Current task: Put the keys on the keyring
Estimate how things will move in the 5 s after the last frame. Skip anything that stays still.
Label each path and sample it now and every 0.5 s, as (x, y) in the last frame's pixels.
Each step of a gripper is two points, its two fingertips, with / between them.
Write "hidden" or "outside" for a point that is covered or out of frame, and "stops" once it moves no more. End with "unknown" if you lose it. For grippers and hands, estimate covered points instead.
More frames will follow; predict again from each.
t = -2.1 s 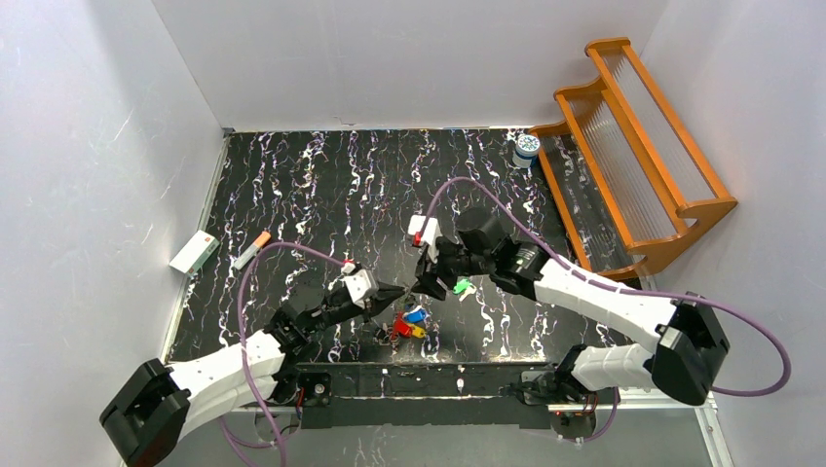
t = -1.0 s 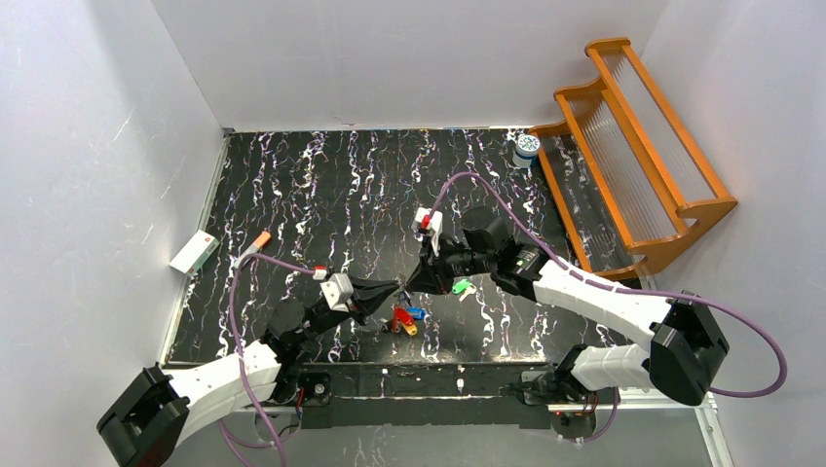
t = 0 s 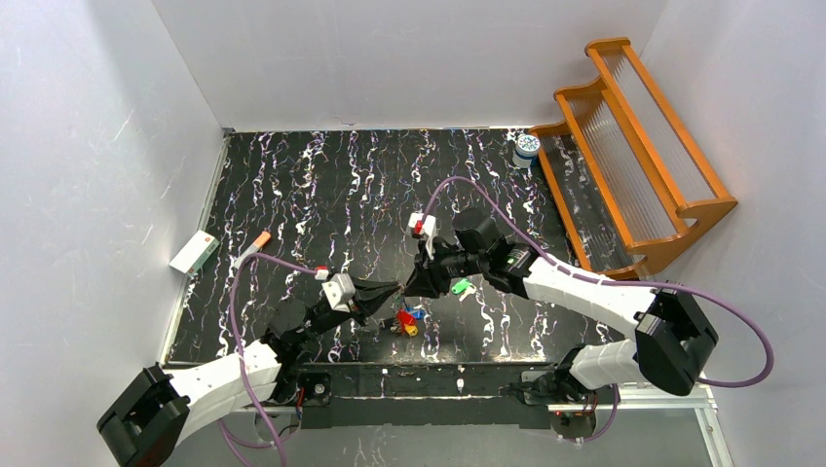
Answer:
robot's left gripper: (399, 285)/(399, 285) (399, 284)/(399, 284) (399, 284)/(399, 284) (395, 278)/(400, 287) (397, 272)/(403, 283) (407, 292)/(409, 298) (413, 295)/(413, 297) (415, 295)/(415, 297) (414, 295)/(414, 295) (403, 293)/(403, 293) (399, 287)/(399, 287)
robot's right gripper: (404, 293)/(406, 285) (407, 293)/(409, 282) (402, 289)/(402, 286) (405, 289)/(405, 289) (413, 285)/(413, 285) (416, 295)/(416, 295) (415, 296)/(415, 296) (416, 296)/(416, 296) (415, 295)/(415, 294) (413, 290)/(417, 269) (406, 292)/(408, 278)

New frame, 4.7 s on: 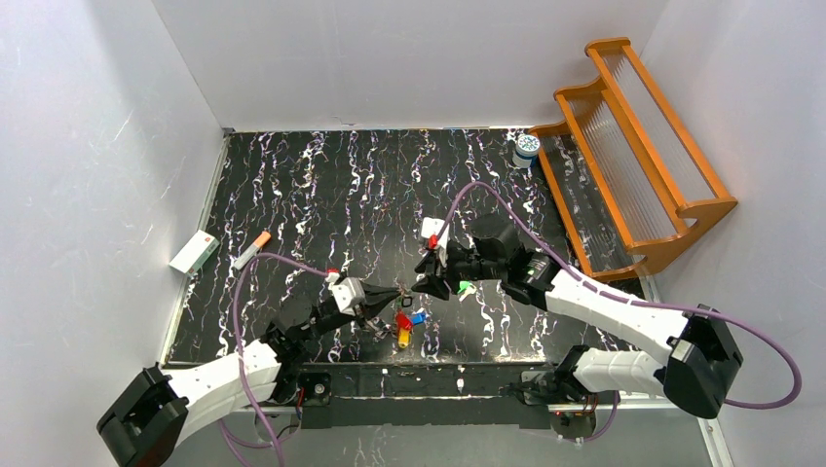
robot's right gripper: (411, 288)/(414, 270) (405, 295)/(406, 282) (406, 290)/(406, 290) (406, 293)/(406, 293) (406, 297)/(408, 282) (412, 292)/(415, 274) (406, 293)/(407, 281) (401, 289)/(401, 288) (411, 287)/(411, 287) (418, 288)/(418, 288) (417, 294)/(417, 294)

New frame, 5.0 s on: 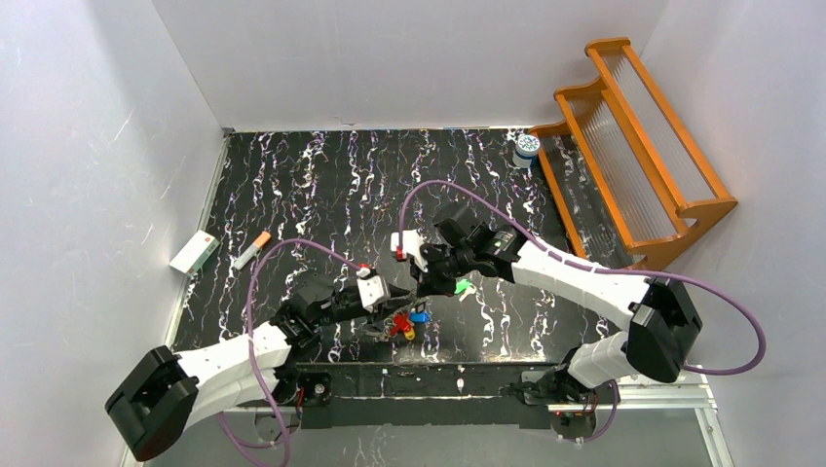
keyring with colored key tags: (401, 321) (401, 323) (400, 324) (401, 322) (402, 317) (401, 313) (400, 310) (402, 310) (405, 315) (402, 313) (404, 303)
robot's left gripper: (411, 295)/(412, 300) (414, 298)/(415, 299) (415, 298)/(415, 298) (408, 292)/(408, 292) (400, 282)/(400, 282) (400, 281)/(400, 281) (400, 281)/(400, 281) (401, 281)/(401, 281) (401, 281)/(401, 281) (398, 279)/(398, 279) (396, 266)/(396, 266)
robot's right gripper: (417, 295)/(417, 295) (416, 297)/(416, 297) (415, 297)/(415, 297) (418, 299)/(420, 278) (417, 293)/(417, 279) (410, 293)/(409, 291) (409, 295)/(409, 295) (406, 290)/(406, 288) (415, 289)/(420, 264) (417, 286)/(426, 256) (420, 273)/(439, 244)

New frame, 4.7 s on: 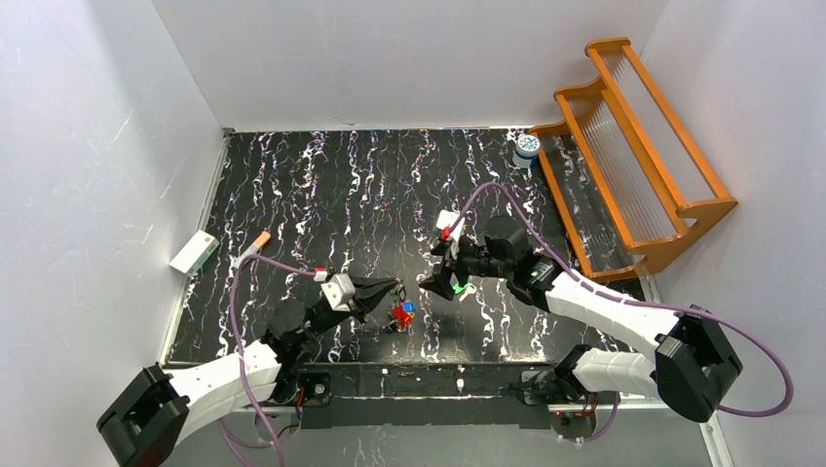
keyring with colored key tags: (401, 312) (406, 298) (410, 283) (407, 281) (398, 292) stops
robot's left gripper: (397, 280)/(397, 280) (404, 245)/(404, 245) (409, 238)/(409, 238) (370, 255)/(390, 269) (364, 260)/(396, 272) (361, 267)/(395, 270) (364, 281)/(389, 278) (377, 292)/(386, 290) (361, 290)/(383, 285) (356, 276)/(380, 271) (356, 277)/(380, 272)
robot's right gripper: (419, 283)/(431, 252) (422, 267)/(444, 241) (435, 251)/(463, 230) (429, 264)/(455, 244) (423, 270)/(448, 253) (415, 278)/(437, 267) (413, 290)/(427, 285) (411, 277)/(414, 276) (411, 270)/(423, 266) (417, 271)/(428, 268) (421, 275)/(428, 274)

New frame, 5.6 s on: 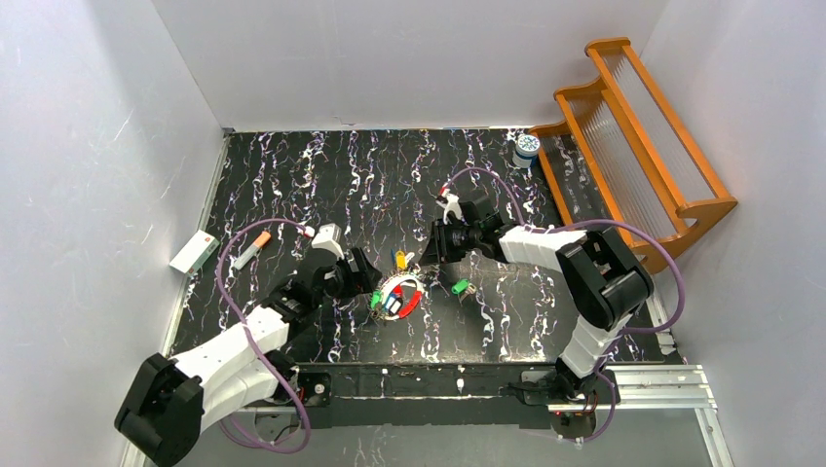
keyring with colored key tags: (399, 293) (396, 296) (388, 304) (389, 305) (389, 305) (388, 307) (383, 308) (376, 309) (372, 310) stops
robot's left gripper: (357, 278)/(380, 273) (378, 281)/(396, 277) (383, 276)/(397, 274) (374, 280)/(388, 276) (364, 296)/(374, 292) (374, 287)/(378, 284) (360, 298)/(363, 296) (353, 300)/(361, 295) (347, 285)/(371, 277) (348, 290)/(366, 286) (357, 295)/(367, 293)
robot's right gripper: (419, 262)/(425, 261) (419, 273)/(422, 273) (415, 301)/(417, 300) (407, 280)/(417, 276) (405, 280)/(415, 277) (392, 285)/(395, 283) (399, 285)/(402, 284) (400, 286)/(403, 284) (401, 284)/(414, 276) (385, 299)/(393, 292) (384, 300)/(393, 293)

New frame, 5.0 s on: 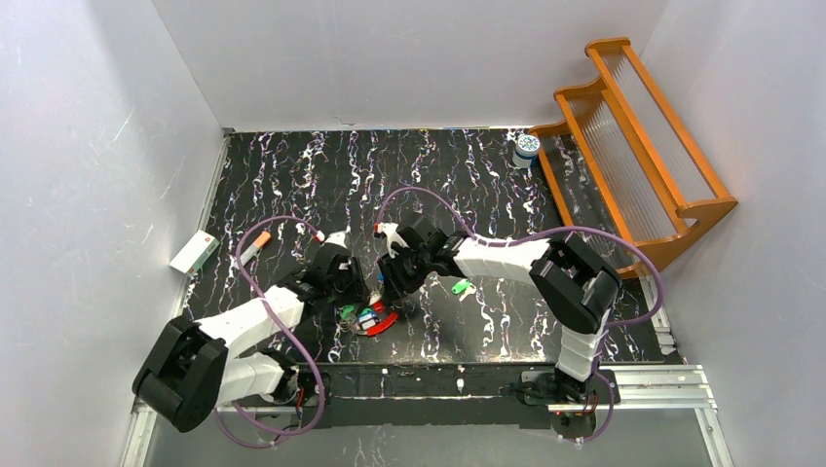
keyring with colored key tags: (372, 315) (376, 313) (384, 308) stops
robot's left gripper: (359, 295)/(368, 292) (363, 292)/(371, 290) (360, 301)/(366, 299) (370, 303)/(370, 303) (384, 301)/(392, 300) (371, 294)/(387, 292) (339, 304)/(355, 297) (338, 305)/(352, 298) (340, 307)/(351, 302) (353, 308)/(362, 304) (370, 310)/(375, 308)
robot's right gripper: (384, 301)/(392, 294) (384, 307)/(390, 302) (390, 298)/(396, 294) (393, 293)/(400, 289) (393, 292)/(400, 288) (393, 292)/(400, 288) (381, 299)/(386, 294) (371, 305)/(375, 300) (380, 308)/(383, 305) (387, 306)/(391, 301) (404, 304)/(408, 301)

